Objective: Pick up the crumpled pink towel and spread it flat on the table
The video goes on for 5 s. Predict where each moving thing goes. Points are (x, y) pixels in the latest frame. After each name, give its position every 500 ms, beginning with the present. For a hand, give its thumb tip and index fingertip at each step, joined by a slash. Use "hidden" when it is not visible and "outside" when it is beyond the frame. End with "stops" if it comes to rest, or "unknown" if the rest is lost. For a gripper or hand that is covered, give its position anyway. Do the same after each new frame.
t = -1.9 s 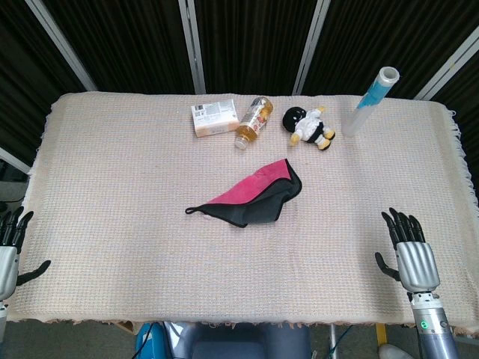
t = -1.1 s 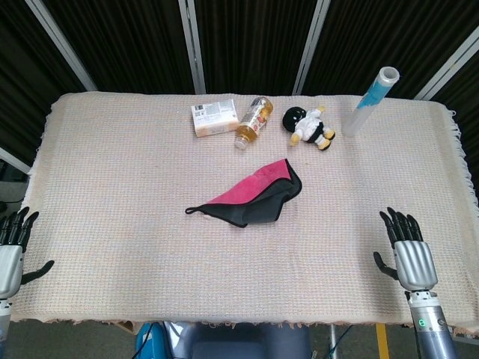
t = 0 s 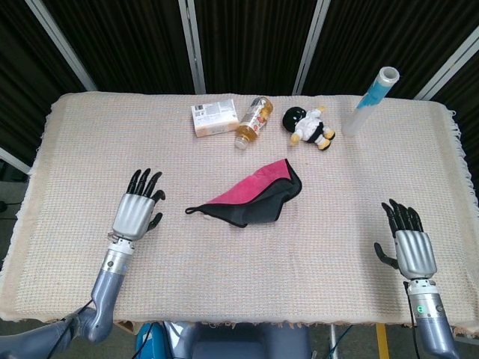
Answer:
pink and grey towel: (254, 196) (254, 196) (254, 196) (255, 196) (254, 196) (254, 194) (255, 188) (260, 180) (269, 171) (284, 165) (291, 165)
left robot hand: (161, 214)/(164, 197) (178, 215)/(182, 200) (188, 217)/(191, 203) (193, 213)/(194, 206) (190, 211)/(192, 207) (190, 197)/(192, 194) (218, 163)/(221, 159) (247, 138)/(250, 132) (274, 130)/(278, 124) (306, 125)/(311, 117) (316, 125)/(321, 118)
right robot hand: (376, 244)/(382, 203) (378, 242)/(385, 202) (379, 242)/(385, 202) (379, 243)/(387, 203) (378, 244)/(385, 204) (376, 245)/(382, 205) (367, 230)/(375, 189) (345, 216)/(351, 174) (334, 215)/(338, 176) (318, 216)/(319, 188) (305, 214)/(308, 187)

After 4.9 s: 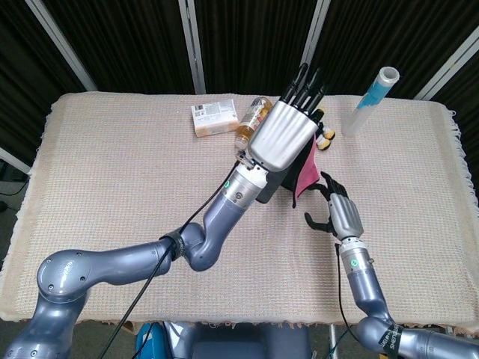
pink and grey towel: (290, 165) (294, 165) (308, 167) (308, 167) (301, 166) (289, 165) (267, 161) (262, 157) (278, 146) (284, 153) (279, 174)
left robot hand: (315, 125)/(320, 117) (320, 127)/(325, 121) (338, 132)/(344, 125) (337, 130)/(343, 123) (325, 126)/(330, 119) (295, 125)/(300, 119) (240, 122)/(243, 116) (207, 122)/(208, 117) (222, 120)/(223, 116) (227, 135)/(228, 131) (212, 162)/(213, 158)
right robot hand: (306, 214)/(308, 188) (302, 212)/(307, 185) (306, 207)/(311, 184) (311, 206)/(315, 194) (317, 207)/(320, 200) (323, 201)/(326, 194) (328, 184)/(332, 177) (328, 165)/(331, 157) (332, 141)/(336, 130) (338, 151)/(342, 141) (332, 182)/(335, 175)

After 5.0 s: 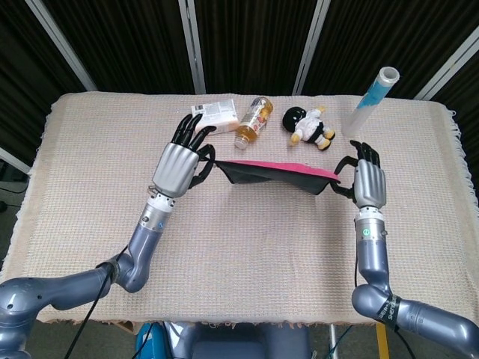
pink and grey towel: (279, 174) (283, 186) (277, 201) (272, 210) (271, 215) (271, 220) (272, 224) (273, 227) (275, 234) (278, 235) (279, 236)
left robot hand: (212, 162)/(213, 158) (208, 188)/(208, 185) (203, 212)/(203, 209) (194, 223)/(194, 219) (193, 232)/(194, 228) (201, 241)/(202, 238) (209, 250)/(210, 247) (209, 259)/(213, 250) (204, 270)/(214, 247) (200, 271)/(212, 247) (202, 274)/(216, 248)
right robot hand: (332, 182)/(335, 175) (338, 208)/(341, 200) (338, 229)/(341, 221) (332, 245)/(335, 239) (329, 254)/(331, 247) (328, 259)/(330, 251) (328, 263)/(329, 256) (329, 266)/(331, 258) (333, 270)/(335, 252) (339, 270)/(343, 226) (341, 277)/(347, 233)

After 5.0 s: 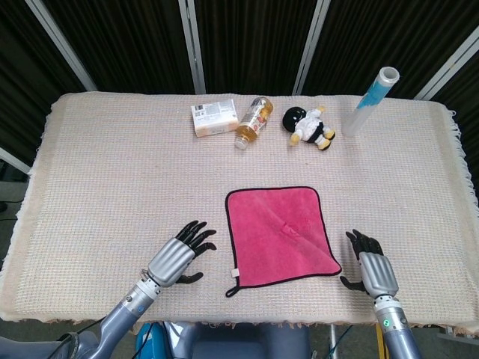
left robot hand: (202, 274)/(216, 248) (205, 269)/(219, 250) (217, 276)/(233, 266) (236, 286)/(254, 274) (239, 291)/(259, 280) (230, 293)/(250, 284) (224, 295)/(243, 286) (225, 291)/(245, 277) (215, 268)/(238, 248) (207, 243)/(226, 221) (193, 235)/(211, 207)
right robot hand: (341, 277)/(347, 233) (350, 276)/(356, 230) (352, 273)/(360, 227) (352, 272)/(361, 226) (352, 271)/(362, 225) (352, 272)/(361, 226) (351, 272)/(360, 226) stops

